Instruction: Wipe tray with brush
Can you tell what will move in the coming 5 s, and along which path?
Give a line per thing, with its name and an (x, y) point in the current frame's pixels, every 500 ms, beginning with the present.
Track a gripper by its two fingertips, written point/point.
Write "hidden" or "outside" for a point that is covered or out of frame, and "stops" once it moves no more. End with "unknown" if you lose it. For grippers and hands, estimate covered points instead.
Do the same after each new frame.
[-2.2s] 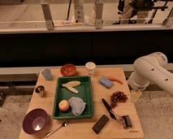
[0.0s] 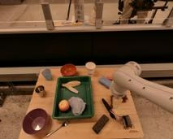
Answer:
robot's right gripper: (114, 106)/(109, 87) (109, 106)/(104, 87) (103, 106)/(98, 87) (101, 104)/(96, 86) (97, 105)/(93, 87) (110, 109)/(106, 90) (128, 113)/(120, 95) (130, 117)/(119, 99) (119, 123)/(109, 104) stops

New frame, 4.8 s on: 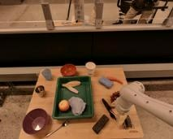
black-handled brush: (118, 115) (118, 115) (116, 111) (114, 112) (112, 112) (112, 112) (112, 112) (110, 111) (108, 109) (106, 107) (103, 105)
green tray: (74, 97) (74, 97) (74, 97) (74, 97) (74, 97) (74, 97) (74, 97) (72, 97) (71, 97) (69, 96) (68, 96)
peeled banana: (72, 86) (72, 86) (72, 86) (72, 86) (72, 86) (72, 86) (72, 86) (71, 86) (70, 85) (69, 85) (68, 85)
peach: (64, 105) (64, 105) (64, 105) (64, 105) (64, 105) (64, 105) (64, 105) (63, 105) (61, 104) (59, 103) (58, 103)
grey cloth: (77, 105) (77, 105) (77, 105) (77, 105) (77, 105) (77, 105) (77, 105) (76, 105) (74, 105) (73, 104) (71, 104)
purple bowl: (36, 121) (36, 121) (36, 121) (36, 121) (36, 121) (36, 121) (36, 121) (35, 121) (34, 121) (33, 122) (32, 122)
robot's right gripper: (119, 123)/(111, 104) (119, 123)/(111, 105) (117, 120)/(111, 109) (115, 121)/(109, 109) (112, 123)/(106, 108) (112, 123)/(106, 109) (110, 120)/(107, 112) (110, 120)/(107, 113) (109, 114)/(108, 113) (108, 112)/(108, 111) (106, 108)/(106, 107)

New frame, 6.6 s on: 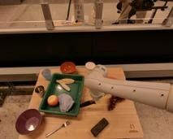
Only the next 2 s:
black-handled brush: (96, 100) (97, 97) (109, 91) (99, 88) (80, 89)
robot's right gripper: (95, 99)/(94, 98) (97, 96)/(97, 95) (110, 91)/(109, 90) (103, 88)/(103, 87) (83, 89)/(82, 88)

